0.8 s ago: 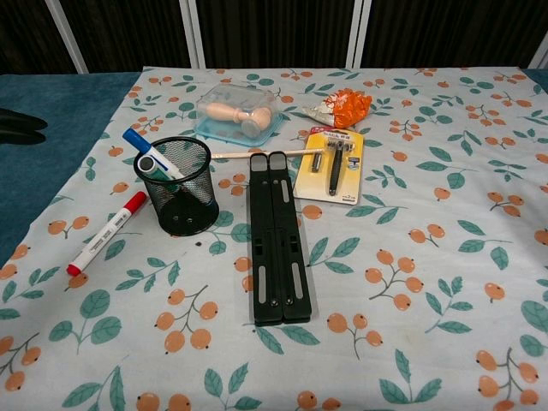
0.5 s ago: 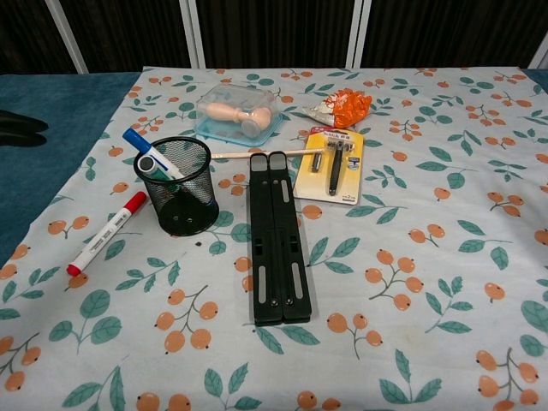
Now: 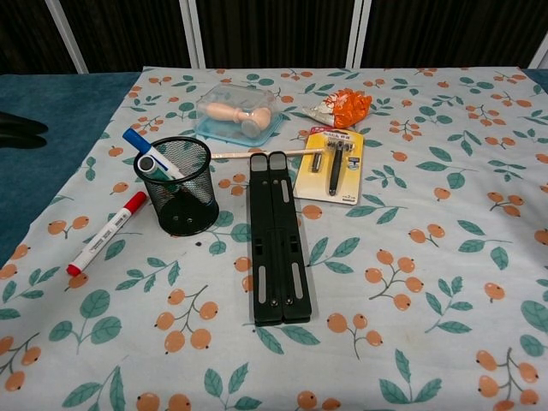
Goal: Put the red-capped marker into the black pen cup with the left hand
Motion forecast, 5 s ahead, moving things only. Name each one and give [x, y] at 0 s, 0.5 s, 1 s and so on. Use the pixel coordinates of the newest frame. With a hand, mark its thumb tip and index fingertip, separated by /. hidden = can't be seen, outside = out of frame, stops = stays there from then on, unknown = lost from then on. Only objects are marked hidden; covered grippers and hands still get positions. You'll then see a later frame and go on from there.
red-capped marker: [107, 233] [107, 233] [107, 233] [107, 233] [105, 232] [105, 232] [87, 233] [69, 227] [66, 199] [57, 130] [94, 73]
left robot hand: [0, 189]/[47, 144] [0, 206]/[62, 160] [16, 245]/[84, 211] [42, 256]/[99, 234] [60, 256]/[109, 238] [74, 255]/[117, 240] [76, 257]/[103, 244] [70, 251]/[82, 240] [51, 221]/[64, 207] [40, 150]/[43, 129] [90, 86]/[76, 55]

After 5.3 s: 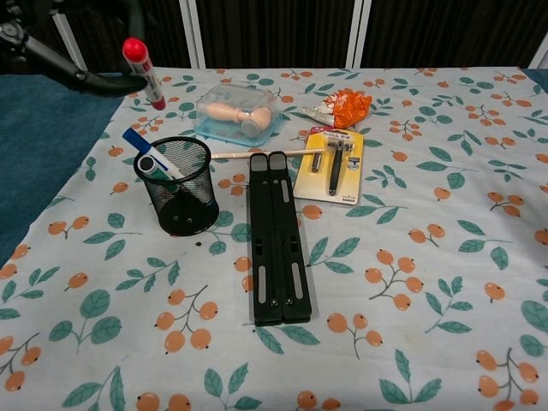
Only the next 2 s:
red-capped marker: [147, 76] [178, 121] [185, 155] [192, 174] [190, 175]
left robot hand: [146, 82]/[135, 46] [181, 125]/[172, 96] [179, 149]/[182, 112] [123, 151]/[145, 61] [51, 145]/[75, 4]

